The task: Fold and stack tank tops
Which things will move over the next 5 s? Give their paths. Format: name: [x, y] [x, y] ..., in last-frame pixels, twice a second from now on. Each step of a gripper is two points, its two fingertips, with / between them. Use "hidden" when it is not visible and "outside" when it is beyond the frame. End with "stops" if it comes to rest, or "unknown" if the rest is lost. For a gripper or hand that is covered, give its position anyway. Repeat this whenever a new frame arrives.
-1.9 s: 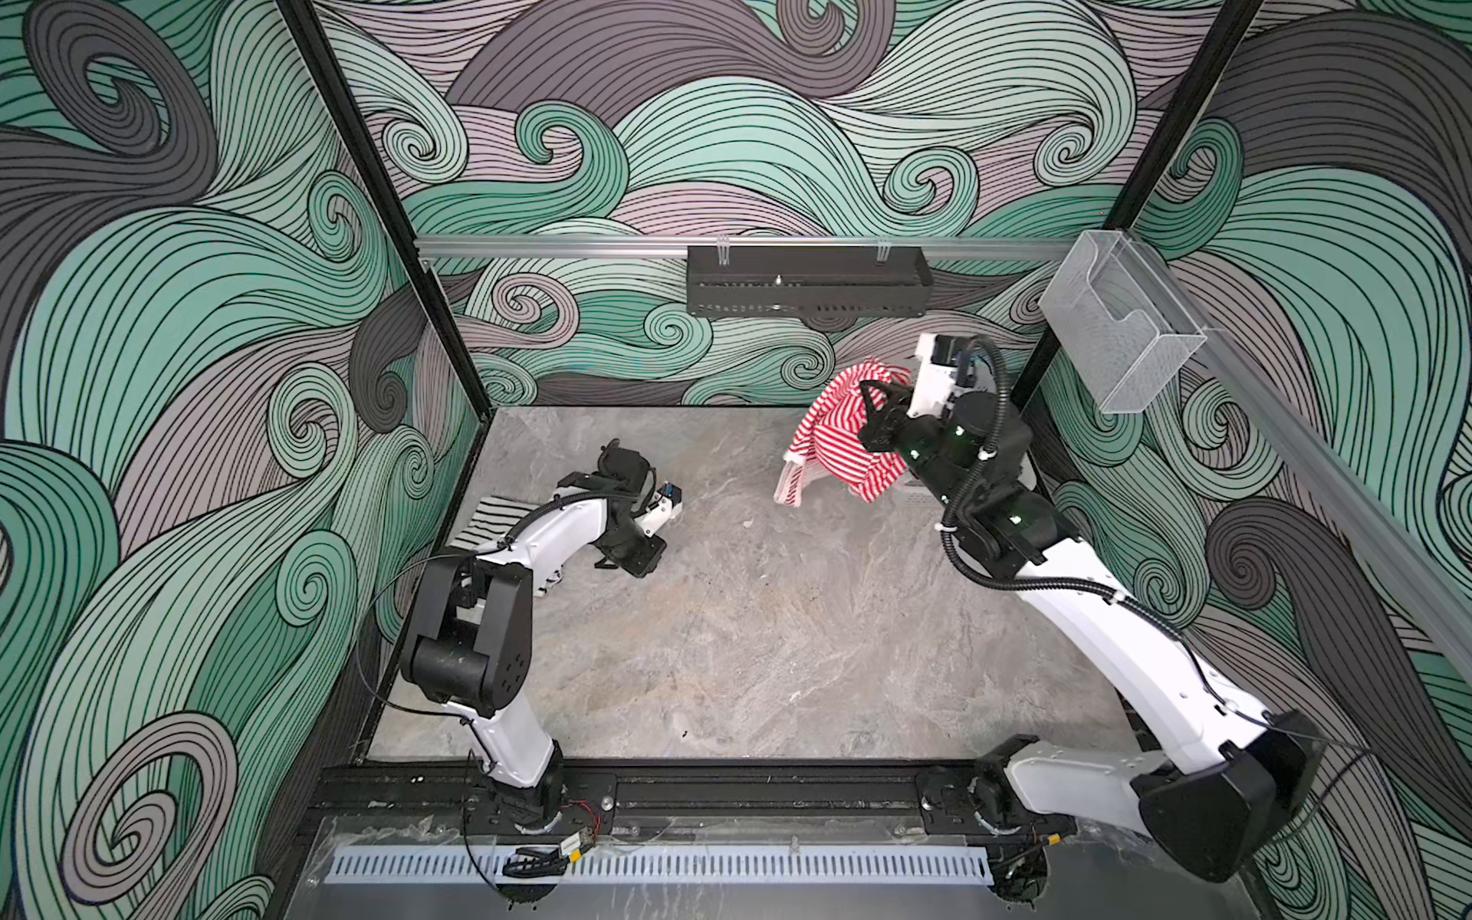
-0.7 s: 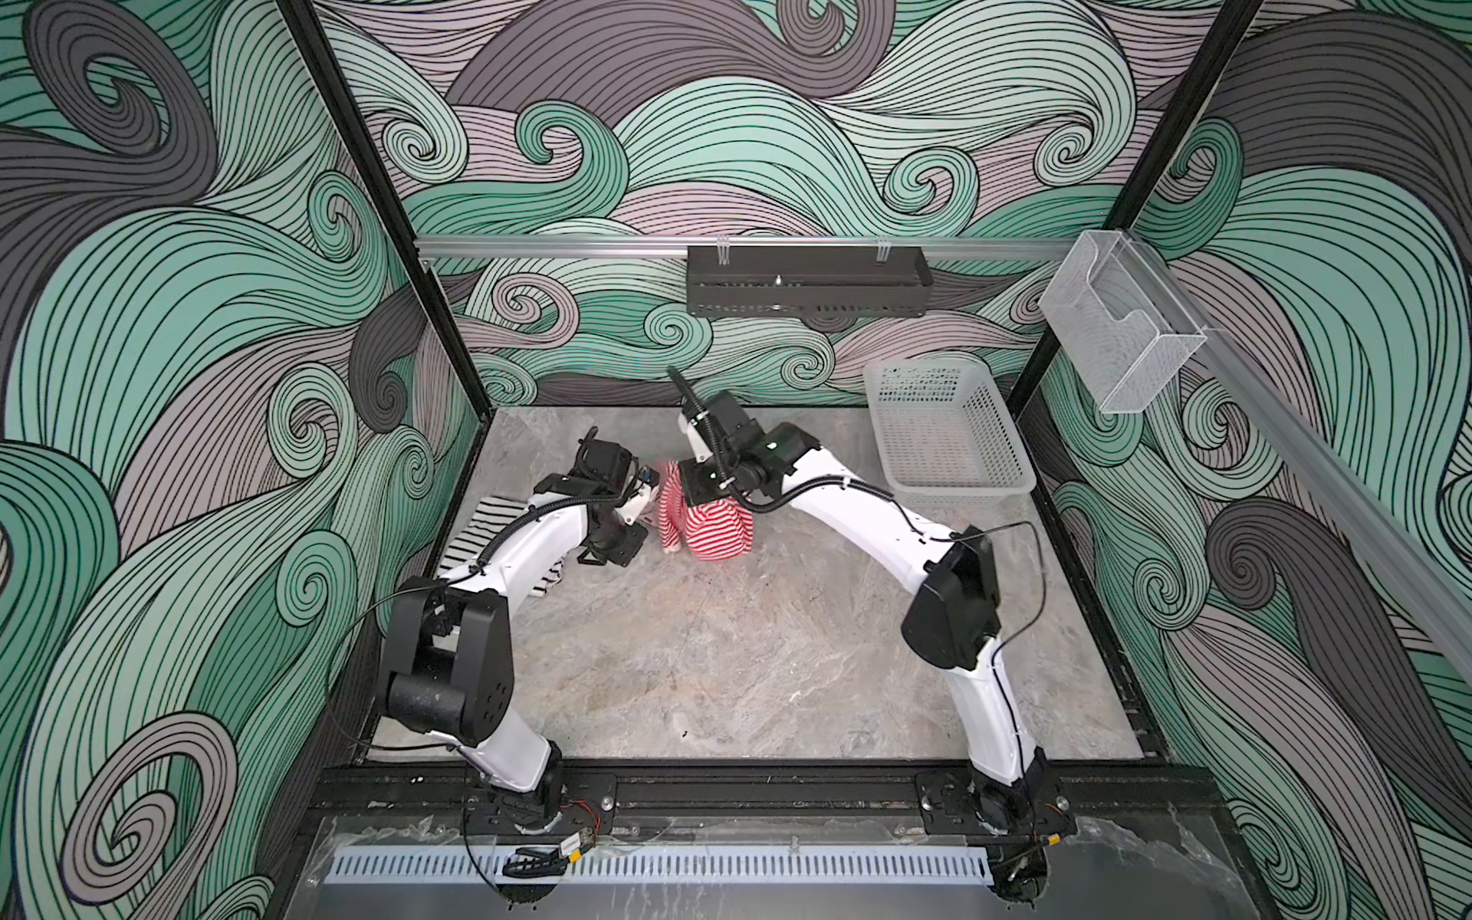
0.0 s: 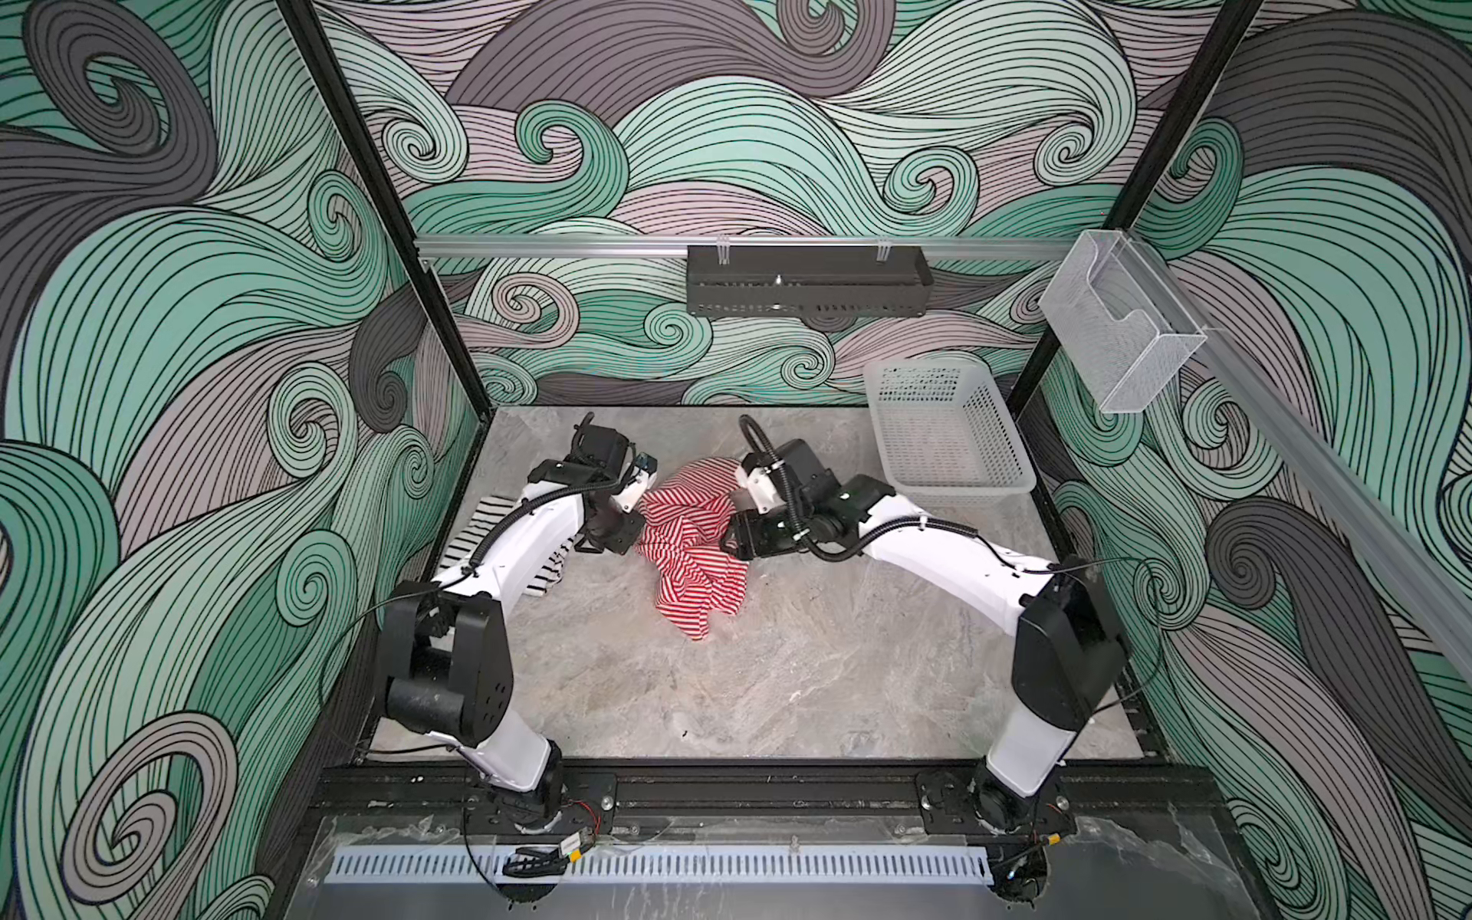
red and white striped tank top: [695, 540] [702, 538] [702, 538] [702, 538] [702, 538] [702, 538] [700, 536] [699, 534] [695, 522] [718, 506] [707, 516]
robot's left gripper: [617, 530]/[629, 538] [666, 582]/[685, 603] [688, 603]/[709, 631] [687, 606]/[709, 635] [685, 610]/[700, 630] [687, 626]/[688, 627] [672, 606]/[673, 607] [641, 587]/[642, 588] [593, 492]/[595, 493] [550, 424]/[551, 425] [542, 386]/[544, 386]
robot's right gripper: [720, 547]/[747, 543] [736, 577]/[755, 582] [722, 597]/[740, 601] [742, 605]/[760, 609] [749, 605]/[765, 609] [738, 609]/[755, 613] [717, 609]/[734, 613] [733, 607]/[733, 608] [792, 504]/[793, 504] [874, 485]/[875, 485] [878, 439]/[879, 439]

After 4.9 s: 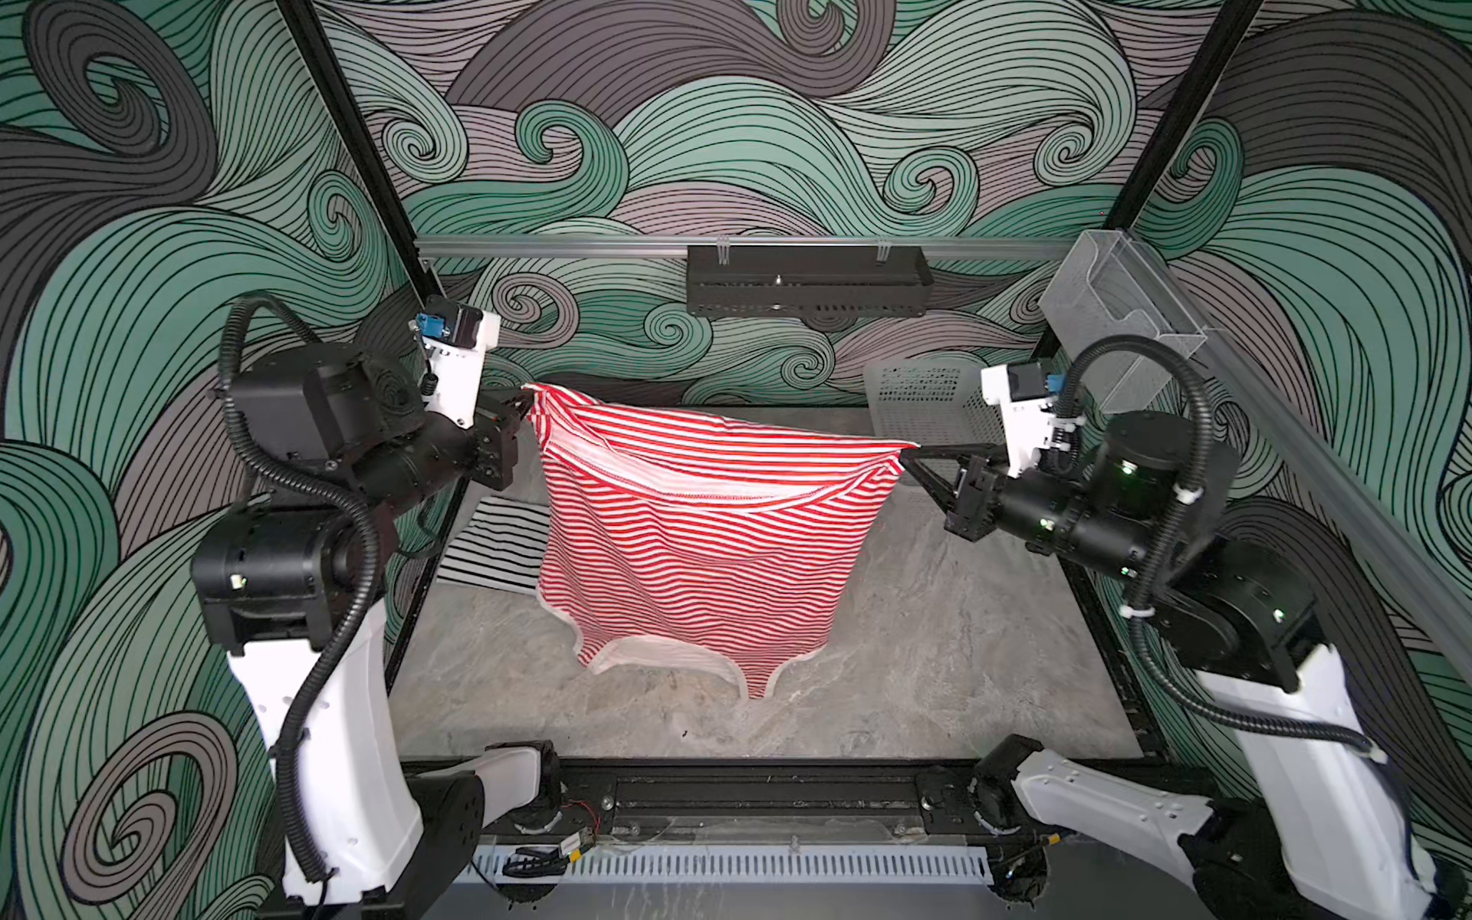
red and white striped tank top: [706, 534] [711, 445] [724, 429] [744, 491] [751, 529] [750, 542] [750, 547] stops
robot's left gripper: [527, 390]/[529, 391] [587, 355]/[588, 355] [578, 347]/[580, 348] [633, 542]/[634, 543] [640, 602]/[641, 602] [618, 650]/[624, 657] [647, 598]/[653, 606] [638, 653]/[643, 661] [627, 661]/[631, 671] [682, 525]/[688, 533] [673, 517]/[680, 524]
robot's right gripper: [900, 453]/[901, 453] [826, 391]/[827, 391] [853, 365]/[854, 365] [860, 565]/[860, 566] [870, 600]/[871, 600] [873, 623]/[891, 627] [843, 617]/[854, 618] [856, 640]/[872, 641] [888, 642]/[906, 641] [808, 621]/[826, 621] [807, 632]/[825, 633]

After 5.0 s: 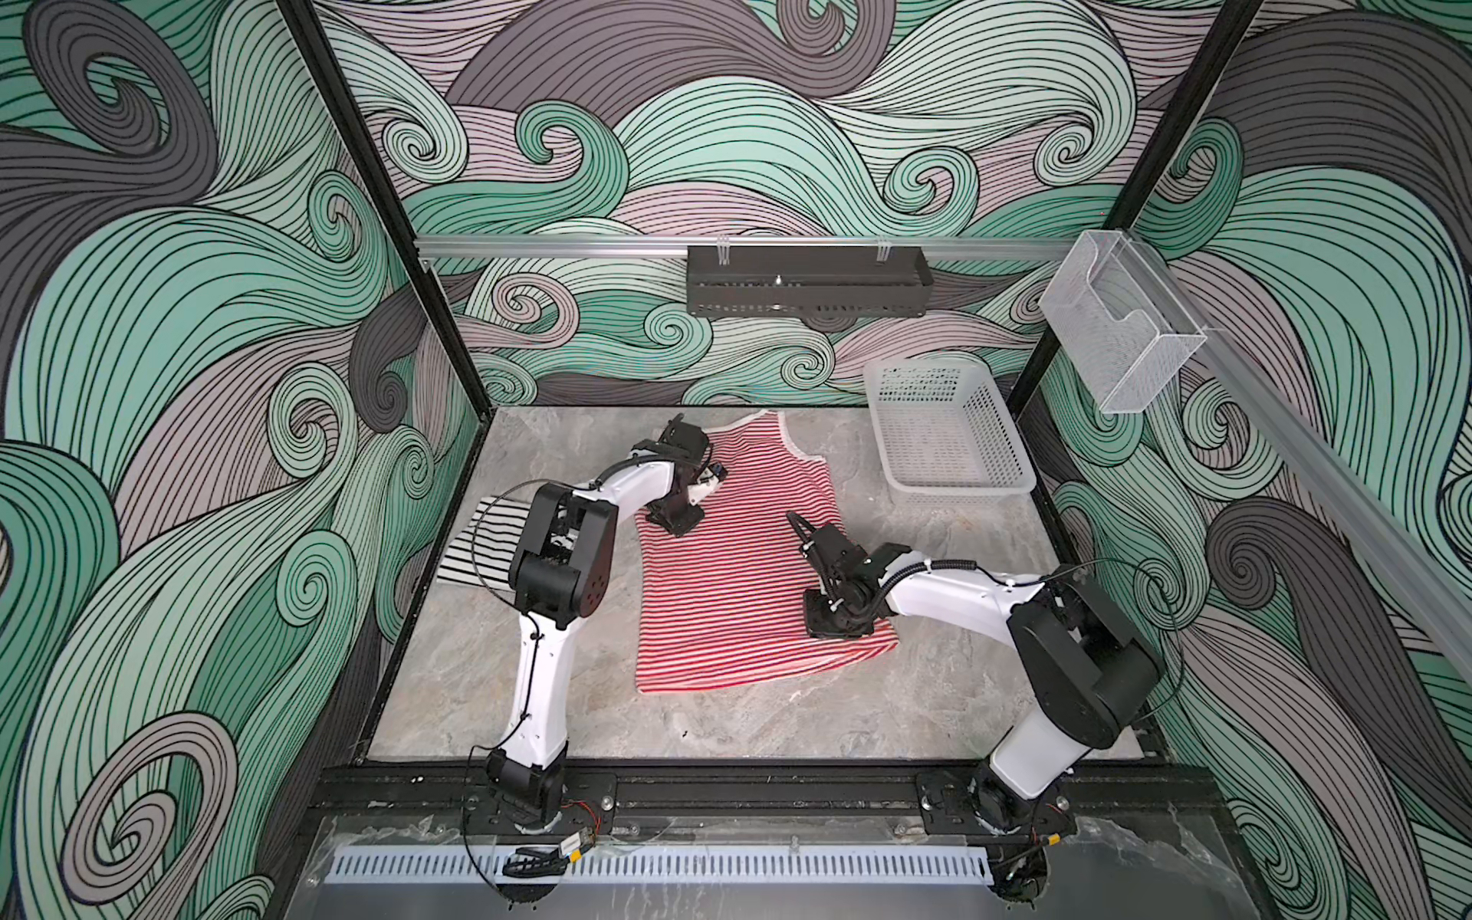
red and white striped tank top: [752, 559] [742, 577] [741, 580] [742, 580] [762, 585] [770, 593] [762, 589] [755, 585] stops
robot's left gripper: [671, 519]/[678, 527] [657, 596]/[662, 605] [664, 563]/[670, 572] [628, 545]/[636, 552] [666, 565]/[672, 574] [640, 636]/[645, 646] [622, 638]/[629, 647] [677, 522]/[684, 530] [651, 512]/[659, 519] [633, 525]/[641, 532] [657, 515]/[665, 523]
robot's right gripper: [810, 630]/[828, 631] [847, 561]/[865, 565] [830, 542]/[850, 545] [799, 628]/[820, 627] [850, 609]/[872, 611] [860, 603]/[882, 605] [830, 577]/[852, 576] [839, 621]/[862, 619] [835, 648]/[859, 649] [846, 639]/[870, 641] [860, 635]/[884, 638]

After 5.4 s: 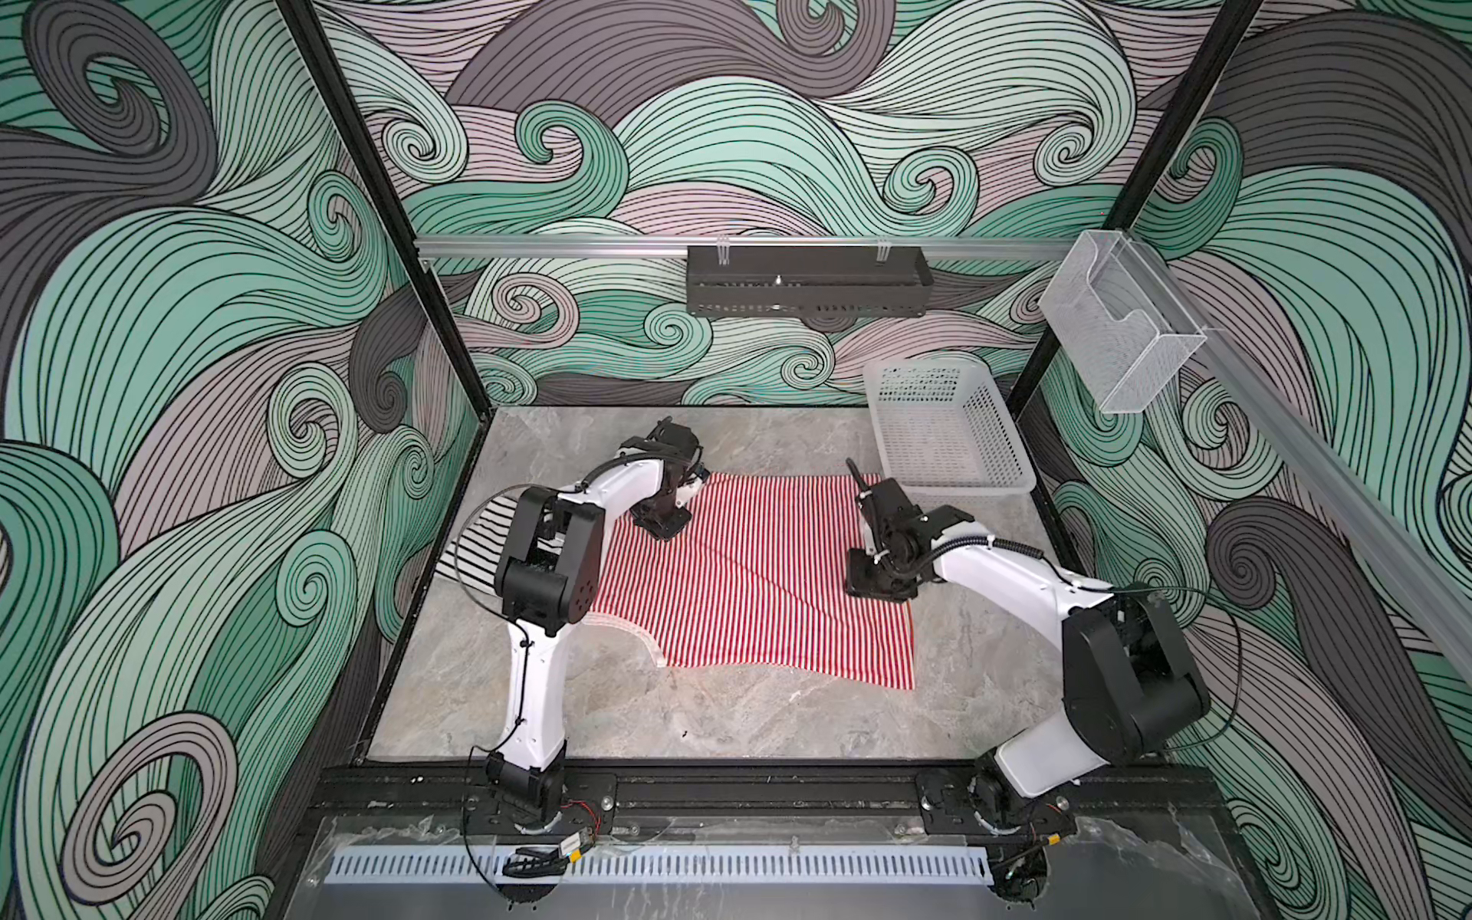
white plastic basket: [945, 426] [948, 426] [980, 428] stops
robot's left gripper: [653, 525]/[662, 533] [651, 598]/[659, 608] [655, 633]/[662, 645] [657, 649]/[665, 667] [659, 644]/[668, 667] [660, 653]/[668, 676] [663, 659]/[668, 669] [666, 664]/[668, 668] [667, 668]/[668, 672] stops
robot's right gripper: [846, 591]/[871, 594] [841, 492]/[862, 498] [860, 495]/[882, 504] [847, 589]/[876, 596] [878, 660]/[911, 671] [889, 683]/[923, 697] [900, 672]/[925, 685] [899, 673]/[921, 684] [907, 681]/[927, 690] [910, 683]/[925, 690] [915, 679]/[916, 680]

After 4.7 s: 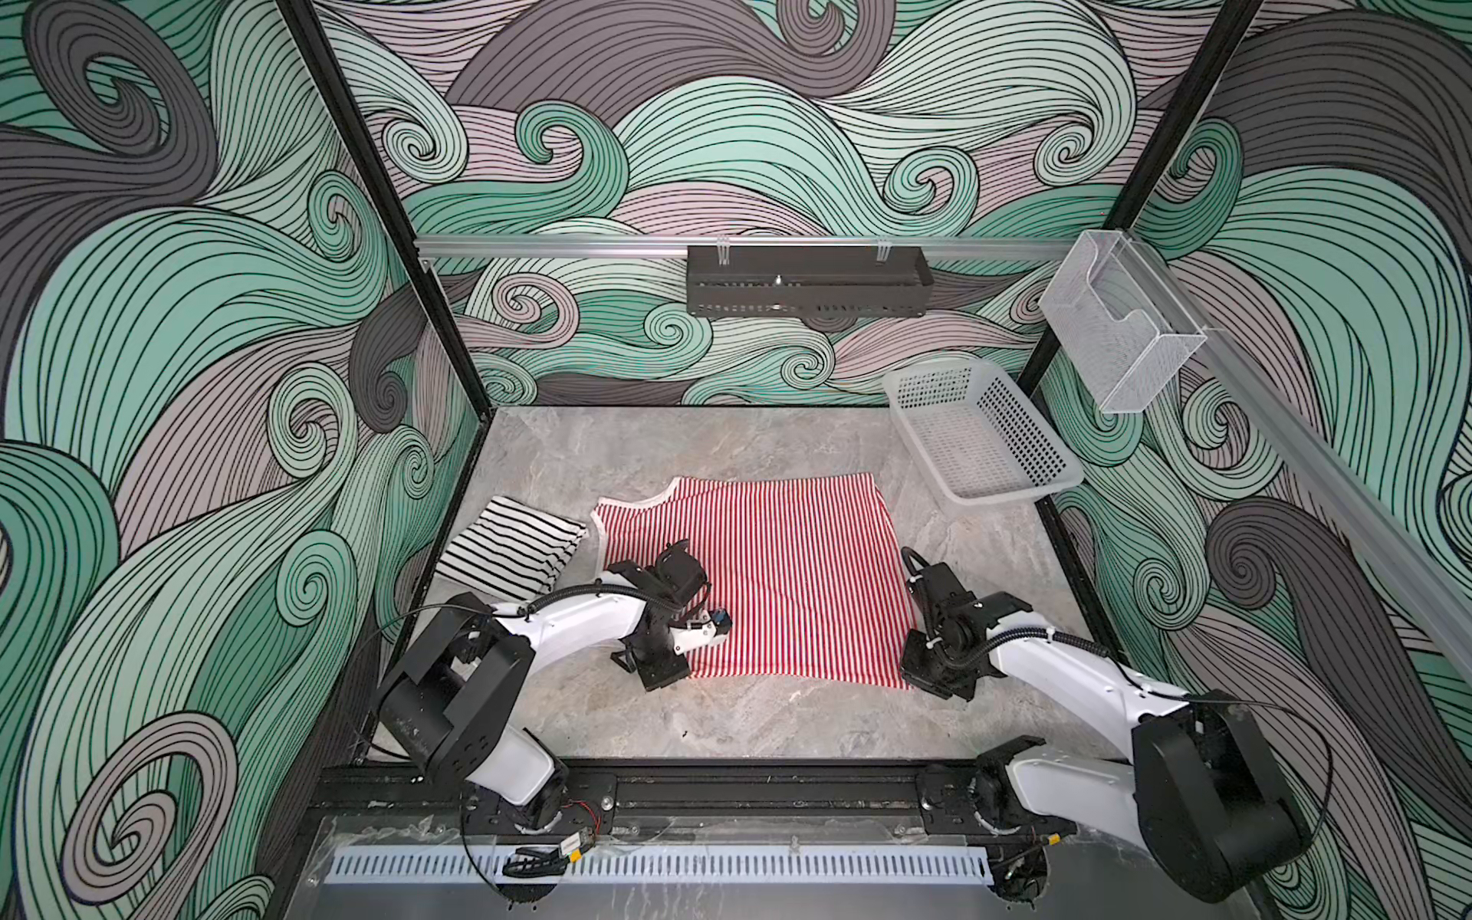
red and white striped tank top: [750, 582] [748, 576] [745, 566] [747, 559] [747, 554] [747, 550] [747, 550] [747, 564] [746, 579] [745, 598] [745, 609]
robot's left gripper: [666, 676]/[667, 677] [664, 675]/[665, 676] [662, 636]/[662, 638] [667, 582]/[668, 584] [666, 570]/[667, 572] [647, 552]/[660, 571] [611, 571]/[629, 595] [580, 595]/[598, 616] [572, 606]/[589, 628] [569, 639]/[584, 661] [569, 637]/[585, 662]
robot's right gripper: [912, 681]/[921, 686] [914, 661]/[915, 662] [906, 601]/[907, 601] [893, 570]/[893, 570] [890, 563]/[891, 563] [883, 540]/[895, 546] [858, 571]/[869, 575] [860, 588]/[871, 591] [855, 615]/[868, 618] [873, 655]/[887, 658] [877, 660]/[899, 665]

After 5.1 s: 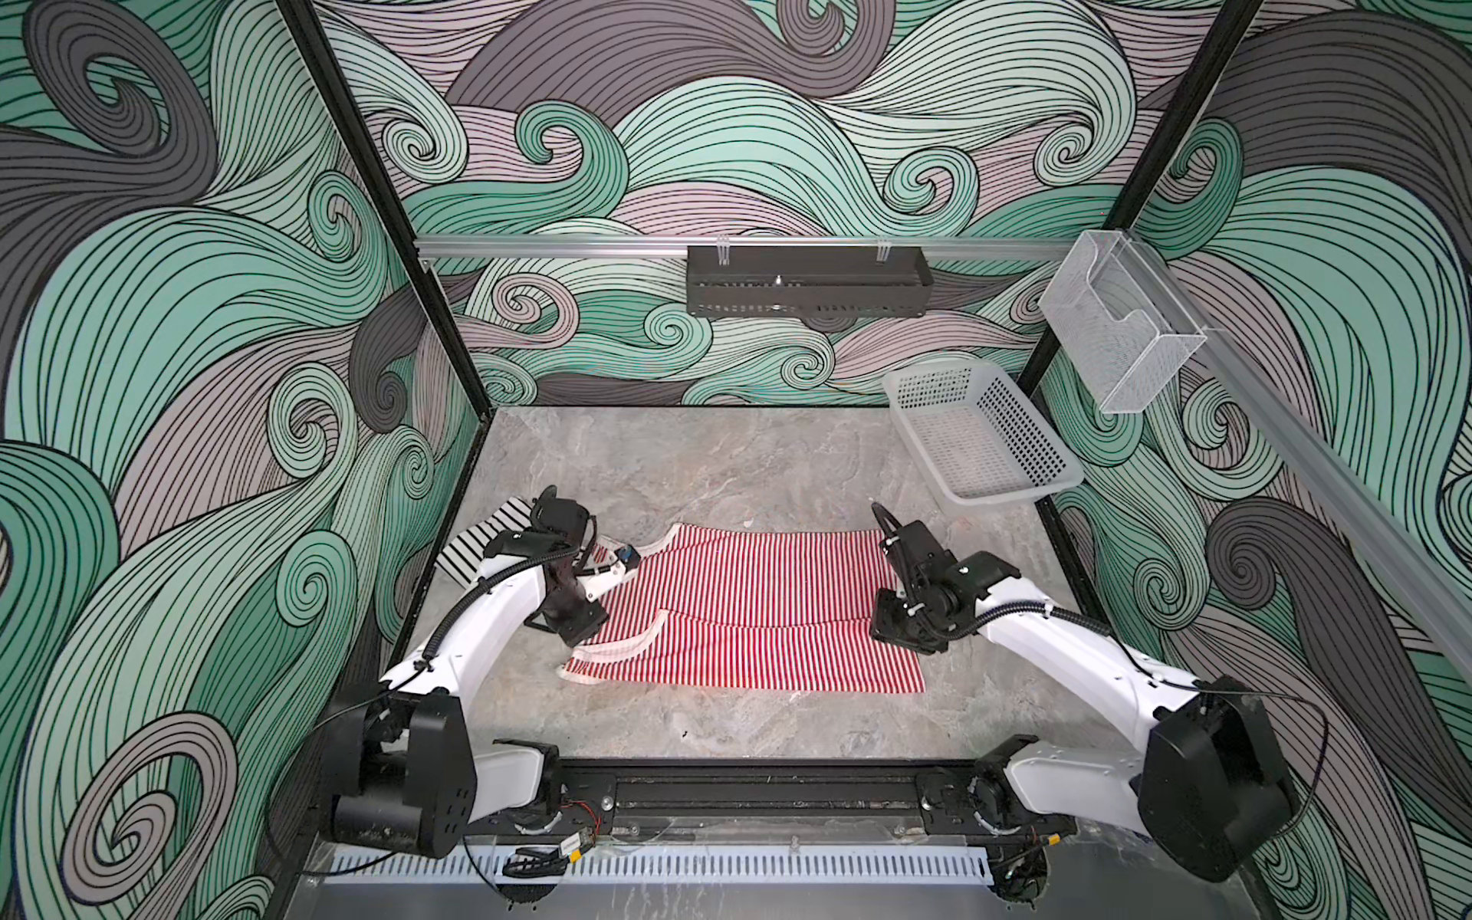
robot's left gripper: [576, 610]/[594, 635] [633, 509]/[654, 524] [655, 519]/[676, 532] [661, 515]/[682, 526] [662, 515]/[683, 526] [665, 517]/[686, 527] [681, 526]/[682, 526] [678, 529]/[679, 530] [674, 546]/[676, 546] [673, 572]/[673, 572] [673, 602]/[674, 602]
robot's right gripper: [872, 633]/[897, 640] [870, 530]/[891, 540] [870, 518]/[888, 526] [874, 526]/[893, 532] [880, 528]/[885, 530] [877, 517]/[878, 517] [881, 522]/[881, 522] [898, 533]/[899, 533] [904, 547]/[905, 548] [905, 580]/[906, 580] [908, 606]/[909, 606]

